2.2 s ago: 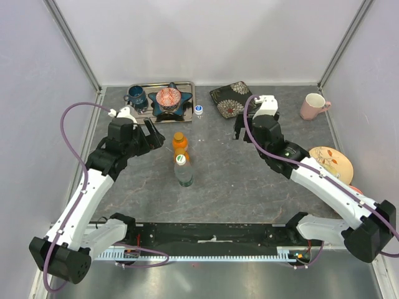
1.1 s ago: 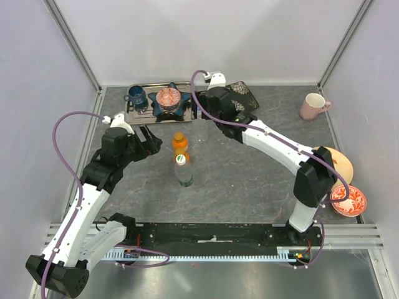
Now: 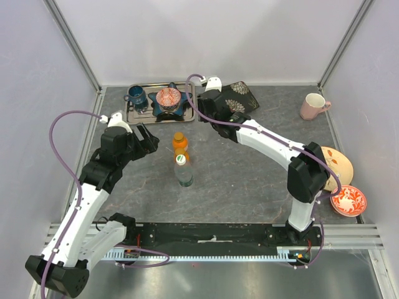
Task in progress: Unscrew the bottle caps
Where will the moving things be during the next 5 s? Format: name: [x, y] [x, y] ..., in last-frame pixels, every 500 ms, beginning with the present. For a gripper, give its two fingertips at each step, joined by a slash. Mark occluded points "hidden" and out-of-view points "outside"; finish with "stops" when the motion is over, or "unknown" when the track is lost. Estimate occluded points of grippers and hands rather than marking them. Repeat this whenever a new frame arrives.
clear plastic bottle: [200, 126] [214, 119] [210, 132] [199, 138] [195, 140] [198, 138] [201, 130] [203, 122] [203, 123] [202, 125] [199, 132]
blue and white bottle cap: hidden hidden [231, 110] [224, 113] [221, 114] [222, 112] [222, 104] [219, 94] [219, 96] [219, 99] [221, 105]
robot's left gripper: [139, 147]/[157, 139] [155, 116]/[172, 113] [203, 110]/[208, 123] [209, 123]/[212, 140] [212, 130]/[213, 143] [209, 131]/[213, 142] [205, 112]/[216, 123] [206, 110]/[219, 120] [206, 110]/[219, 120] [206, 112]/[218, 122] [212, 120]/[218, 133]
robot's right gripper: [201, 110]/[208, 109] [224, 102]/[232, 101] [226, 116]/[231, 114] [217, 119]/[220, 116] [217, 118]/[220, 115] [220, 110]/[233, 103] [230, 91]/[245, 92] [220, 90]/[234, 92] [219, 91]/[227, 92] [218, 94]/[223, 94] [220, 103]/[225, 101]

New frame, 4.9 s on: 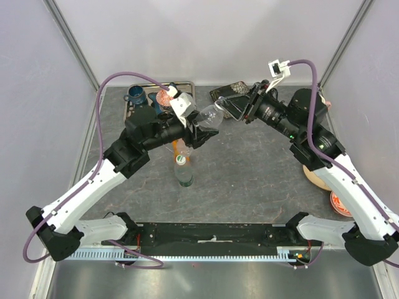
clear plastic bottle: [199, 130] [197, 143] [196, 151] [200, 146] [202, 135] [201, 129] [201, 129] [202, 138] [202, 149] [199, 159] [198, 160]
blue and white bottle cap: [221, 103] [220, 119] [221, 131] [224, 122] [223, 108] [218, 101] [218, 102] [219, 112] [221, 125] [220, 139] [220, 140]
robot's left gripper: [210, 118]/[219, 130] [217, 136]/[213, 149] [214, 153]/[204, 165] [219, 142]/[214, 154] [216, 124]/[222, 137] [205, 115]/[218, 127] [205, 115]/[218, 127] [207, 118]/[219, 130] [218, 135]/[218, 150] [219, 158]/[208, 170] [218, 160]/[207, 171]
robot's right gripper: [220, 101]/[224, 99] [218, 118]/[220, 112] [215, 141]/[214, 132] [212, 143]/[214, 120] [222, 99]/[234, 89] [218, 95]/[233, 95] [217, 97]/[223, 97] [216, 101]/[220, 100] [215, 117]/[217, 112] [216, 143]/[215, 134] [215, 147]/[213, 134]

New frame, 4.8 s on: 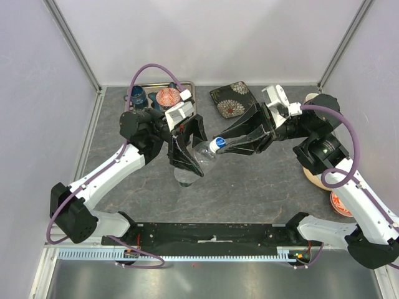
clear plastic bottle: [196, 163] [203, 156] [206, 139] [207, 135] [206, 134] [205, 133] [203, 135] [201, 142] [197, 154] [197, 158] [199, 155]
blue and white bottle cap: [218, 144] [224, 131] [224, 112] [225, 107] [223, 107] [222, 106] [221, 108] [219, 115] [217, 132] [218, 138] [221, 131]
robot's left gripper: [216, 161]/[205, 173] [222, 151]/[214, 164] [219, 130]/[222, 144] [213, 121]/[225, 132] [208, 118]/[221, 129] [208, 118]/[221, 129] [210, 120]/[221, 133] [217, 134]/[215, 149] [216, 154]/[205, 167] [216, 156]/[204, 168] [218, 152]/[209, 164]
robot's right gripper: [215, 147]/[213, 138] [211, 144]/[211, 122] [222, 98]/[234, 86] [227, 88]/[244, 88] [215, 99]/[230, 99] [220, 100]/[224, 100] [220, 103]/[223, 102] [214, 115]/[215, 110] [213, 141]/[211, 132] [214, 143]/[211, 135] [213, 142]/[210, 127]

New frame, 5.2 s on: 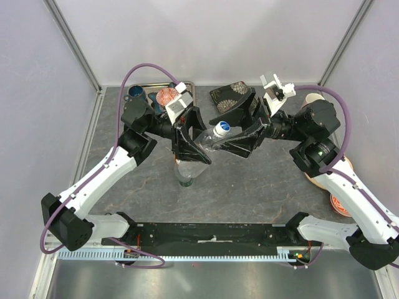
clear plastic bottle: [200, 153] [204, 146] [204, 138] [208, 135] [205, 131] [205, 132] [202, 135] [200, 144] [197, 154] [195, 153] [193, 146]
blue and white bottle cap: [222, 128] [225, 118] [222, 111] [226, 109] [222, 105] [221, 106] [220, 108] [221, 119] [221, 132] [229, 128] hidden
robot's left gripper: [219, 148]/[212, 161] [220, 141]/[215, 154] [217, 128]/[220, 142] [212, 120]/[224, 132] [207, 117]/[220, 129] [207, 117]/[220, 129] [206, 119]/[219, 131] [213, 131]/[214, 146] [216, 150]/[207, 164] [216, 149]/[206, 163] [211, 133]/[210, 147]
robot's right gripper: [212, 144]/[210, 121] [207, 117]/[215, 102] [219, 93]/[233, 86] [219, 94]/[235, 93] [220, 97]/[234, 97] [221, 99]/[226, 99] [219, 102]/[223, 101] [216, 113]/[219, 109] [220, 136]/[219, 129] [223, 130]/[222, 123] [243, 113]/[248, 113]

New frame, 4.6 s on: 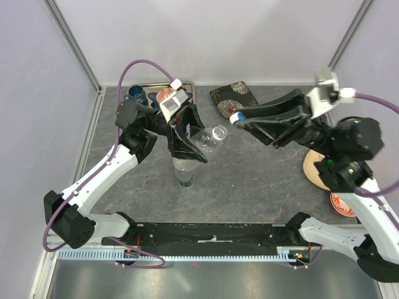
clear plastic bottle: [197, 150] [192, 144] [186, 138] [184, 137] [184, 138] [193, 134] [202, 136] [207, 139] [209, 140] hidden hidden
blue and white bottle cap: [238, 118] hidden hidden hidden [239, 170] stops
robot's left gripper: [217, 147]/[208, 160] [200, 127]/[203, 141] [195, 124]/[201, 135] [193, 126]/[200, 137] [193, 126]/[200, 137] [202, 122]/[209, 132] [217, 130]/[221, 142] [218, 132]/[222, 143] [211, 118]/[221, 136] [165, 115]/[184, 132] [166, 129]/[185, 144]
robot's right gripper: [236, 117]/[237, 109] [238, 145]/[243, 145] [238, 165]/[243, 164] [235, 166]/[240, 165] [229, 163]/[246, 162] [237, 104]/[255, 104] [214, 114]/[228, 108] [216, 116]/[222, 113] [229, 110]/[235, 109] [266, 96]/[274, 98] [268, 103]/[275, 105]

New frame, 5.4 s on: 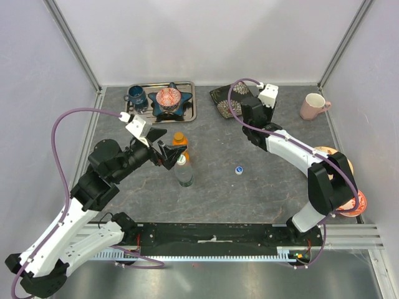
clear bottle with green label: [183, 172] [183, 172] [183, 172] [183, 172] [183, 172] [183, 172] [183, 172] [184, 171] [202, 149] [210, 148] [196, 149]
robot's left gripper: [168, 130]/[186, 144] [169, 131]/[188, 144] [170, 131]/[188, 145] [170, 131]/[188, 145] [170, 131]/[188, 144] [132, 124]/[158, 126] [125, 134]/[151, 135] [128, 136]/[153, 137] [138, 131]/[162, 133] [178, 105]/[187, 115] [206, 133]/[202, 152]
robot's right gripper: [264, 109]/[270, 111] [259, 111]/[270, 114] [257, 114]/[273, 118] [255, 113]/[272, 117] [253, 100]/[274, 106] [198, 137]/[215, 128] [170, 163]/[187, 150] [179, 159]/[189, 153] [204, 133]/[213, 131] [220, 127]/[227, 126] [210, 123]/[216, 120]

